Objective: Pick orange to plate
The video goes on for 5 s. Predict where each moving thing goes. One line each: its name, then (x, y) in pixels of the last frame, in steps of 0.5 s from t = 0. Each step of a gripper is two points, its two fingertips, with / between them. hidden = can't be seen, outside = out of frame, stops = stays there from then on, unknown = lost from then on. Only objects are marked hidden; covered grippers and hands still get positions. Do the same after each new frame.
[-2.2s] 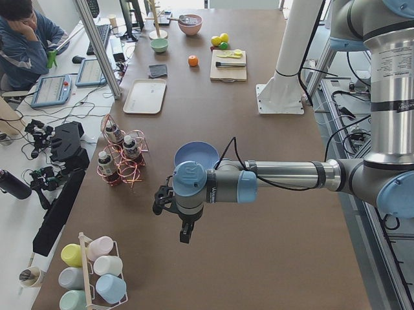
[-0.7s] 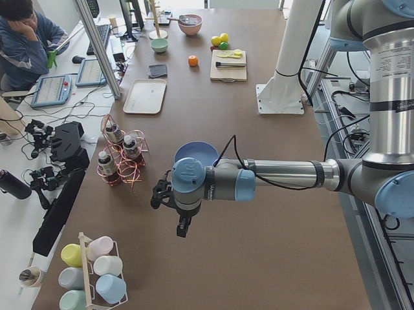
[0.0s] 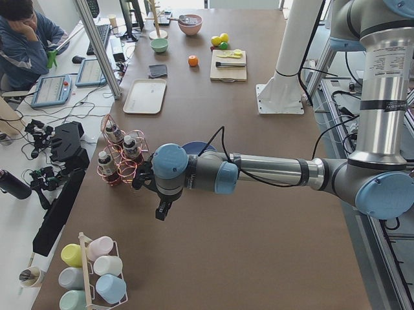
blue plate: (197, 160) (197, 160) (197, 160) (197, 160) (197, 160) (197, 159) (194, 140) (189, 117) (188, 100) (194, 97) (197, 95)
robot's left gripper: (165, 214)/(175, 191) (156, 201)/(169, 180) (164, 185)/(173, 165) (182, 183)/(186, 165) (188, 186)/(191, 169) (191, 181)/(193, 171) (192, 173)/(192, 172) (183, 140)/(183, 139) (187, 112)/(187, 111) (195, 107)/(195, 106) (187, 113)/(188, 102)
robot's right gripper: (204, 3)/outside (198, 5)/outside (191, 14)/(191, 8) (190, 20)/(191, 15) (190, 20)/(191, 16) (190, 21)/(191, 16) (190, 21)/(191, 16) (191, 21)/(191, 17) (191, 22)/(191, 18) (191, 23)/(191, 18) (189, 29)/(190, 24)

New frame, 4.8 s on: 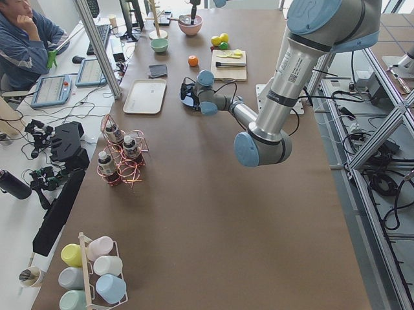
robot's left gripper: (194, 110)/(194, 104) (174, 124)/(177, 109) (152, 154)/(161, 137) (153, 187)/(164, 167) (158, 193)/(169, 173) (159, 194)/(170, 173) (159, 194)/(170, 173) (159, 194)/(170, 174) (159, 194)/(170, 173) (160, 194)/(171, 174) (163, 197)/(173, 176)
robot's right gripper: (191, 24)/(191, 20) (188, 38)/(189, 32) (190, 49)/(191, 42) (191, 56)/(192, 49) (191, 62)/(192, 55) (191, 64)/(191, 57) (191, 64)/(191, 57) (191, 64)/(191, 57) (191, 64)/(192, 57) (189, 60)/(190, 55) (187, 70)/(190, 66)

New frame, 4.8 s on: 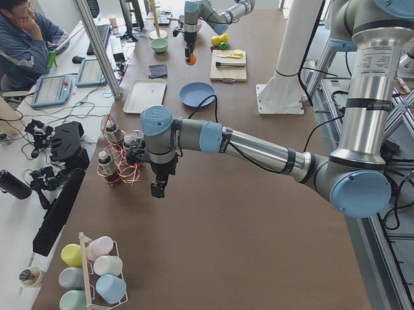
orange: (191, 59) (194, 81) (195, 86) (196, 89) stops
robot's left gripper: (162, 196)/(172, 175) (165, 199)/(175, 178) (168, 201)/(178, 180) (169, 202)/(178, 181) (169, 203)/(178, 181) (169, 203)/(178, 182) (171, 209)/(179, 187) (175, 220)/(182, 198) stops
robot's right gripper: (187, 61)/(189, 57) (190, 84)/(193, 79) (193, 91)/(196, 86) (193, 93)/(196, 88) (192, 94)/(196, 87) (180, 76)/(185, 69) (172, 39)/(175, 33) (183, 9)/(182, 2) outside outside outside

